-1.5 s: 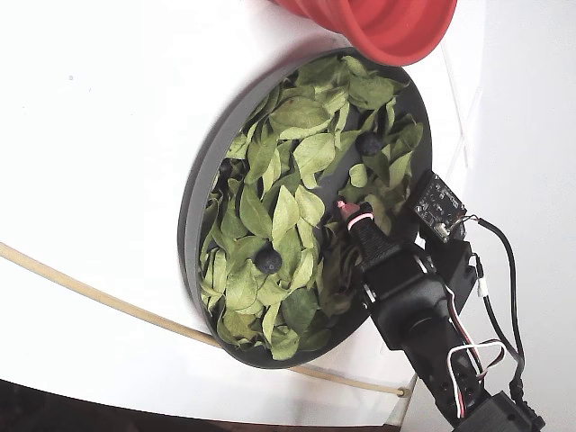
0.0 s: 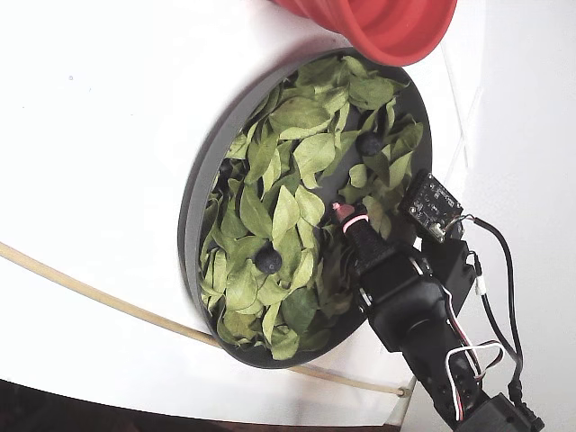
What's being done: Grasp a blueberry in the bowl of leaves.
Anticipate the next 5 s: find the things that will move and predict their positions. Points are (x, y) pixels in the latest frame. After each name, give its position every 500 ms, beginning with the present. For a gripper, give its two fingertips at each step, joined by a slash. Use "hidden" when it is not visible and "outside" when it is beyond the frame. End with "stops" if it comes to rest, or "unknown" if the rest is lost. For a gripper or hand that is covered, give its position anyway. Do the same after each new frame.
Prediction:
robot gripper: (335, 207)/(338, 205) (340, 209)/(343, 207) (341, 219)/(345, 217) (345, 220)/(348, 217) (350, 216)/(354, 213) (343, 218)/(347, 215) (339, 223)/(343, 220) (339, 228)/(343, 225) (339, 230)/(342, 228) (338, 231)/(342, 229) (344, 225)/(348, 223)

